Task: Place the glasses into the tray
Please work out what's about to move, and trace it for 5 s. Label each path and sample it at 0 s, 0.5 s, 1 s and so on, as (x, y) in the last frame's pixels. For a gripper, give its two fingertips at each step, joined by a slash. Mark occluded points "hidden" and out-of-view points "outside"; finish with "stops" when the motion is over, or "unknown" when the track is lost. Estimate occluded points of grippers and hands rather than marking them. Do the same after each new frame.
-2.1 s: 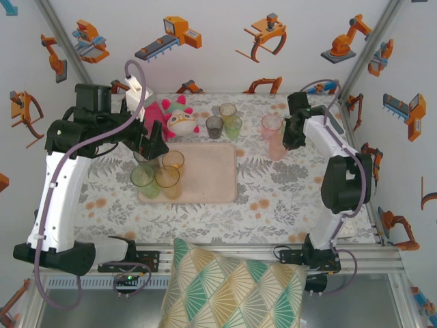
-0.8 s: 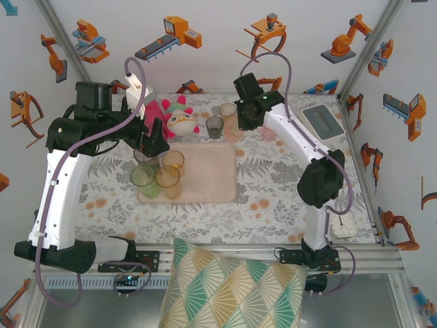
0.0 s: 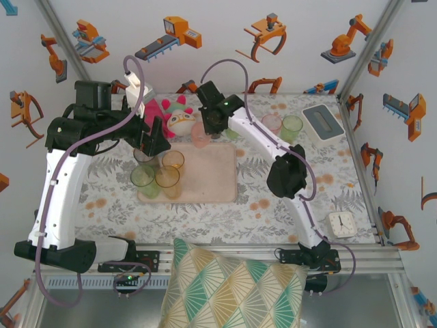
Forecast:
frosted peach glass: (201, 135) (193, 138) (187, 141) (185, 143) (183, 144) stops
robot's right gripper: (209, 123)/(211, 123) (201, 127)/(202, 127) (194, 130)/(195, 130) (192, 133)/(193, 133) (189, 132)/(190, 132) (188, 134)/(190, 134) (186, 133)/(190, 132) (183, 134)/(190, 133) (183, 133)/(189, 132) (182, 133)/(190, 132) (181, 129)/(191, 127)

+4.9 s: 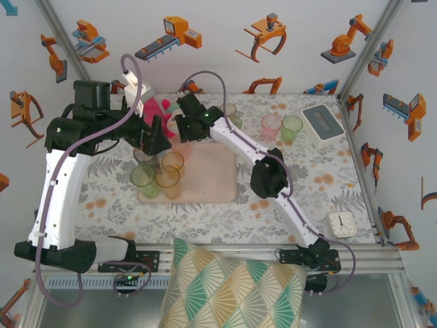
robot's right gripper: (181, 131)/(191, 129) (183, 126)/(193, 123) (194, 115)/(205, 112) (267, 104)/(279, 105) (301, 113)/(312, 116) (305, 114)/(315, 117) (303, 113)/(312, 117) (302, 114)/(311, 117) (300, 120)/(308, 122) (302, 122)/(308, 123) (303, 123)/(307, 124)

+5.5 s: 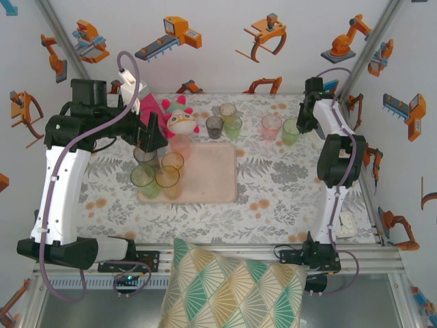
green glass: (292, 131) (293, 131) (294, 132) (290, 135) (270, 143) (242, 154) (220, 167) (205, 178) (199, 183) stops
robot's right gripper: (305, 124)/(306, 124) (305, 123)/(307, 123) (307, 122)/(309, 122) (306, 126)/(307, 127) (283, 133)/(285, 133) (253, 142)/(254, 142) (225, 155)/(226, 154) (213, 164)/(214, 163) (206, 170)/(208, 169) stops

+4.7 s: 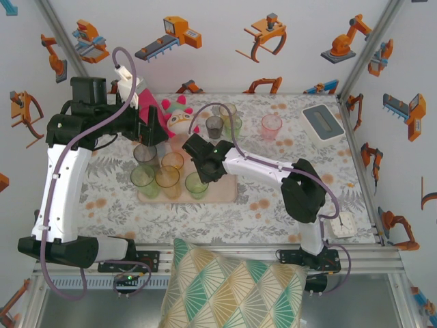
robot's left gripper: (146, 113)/(167, 123) (146, 113)/(167, 123) (146, 113)/(167, 123) (146, 112)/(167, 122) (145, 112)/(167, 123) (160, 121)/(176, 135) (163, 122)/(177, 135) (168, 123)/(183, 136) stops
robot's right gripper: (204, 171)/(206, 170) (203, 171)/(206, 170) (201, 172)/(208, 170) (200, 167)/(209, 164) (208, 158)/(217, 156) (258, 135)/(268, 136) (277, 126)/(286, 128) (283, 119)/(292, 122) (281, 113)/(290, 116) stops

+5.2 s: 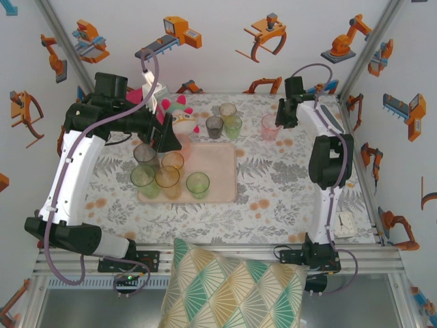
clear pink glass: (271, 127) (271, 127) (271, 128) (271, 128) (273, 125) (274, 121) (263, 125) (234, 137) (211, 147) (202, 155) (201, 159)
robot's right gripper: (281, 117)/(287, 119) (281, 118)/(285, 120) (280, 119)/(285, 120) (281, 121)/(284, 121) (283, 119)/(285, 119) (286, 114)/(289, 114) (276, 112)/(279, 113) (239, 123)/(242, 123) (216, 137)/(218, 136) (207, 144)/(209, 143) (206, 147)/(209, 146)

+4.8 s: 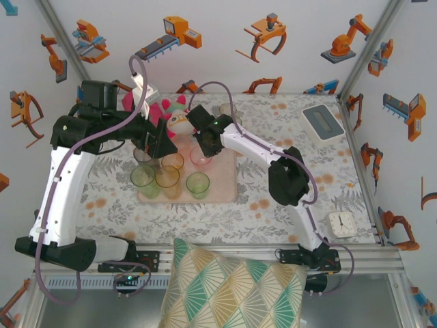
robot's right gripper: (206, 147)/(209, 146) (206, 148)/(209, 147) (205, 150)/(208, 149) (204, 151)/(209, 149) (204, 152)/(210, 149) (202, 151)/(209, 148) (203, 151)/(211, 148) (203, 145)/(211, 142) (217, 124)/(227, 121) (242, 109)/(251, 108) (241, 112)/(250, 111)

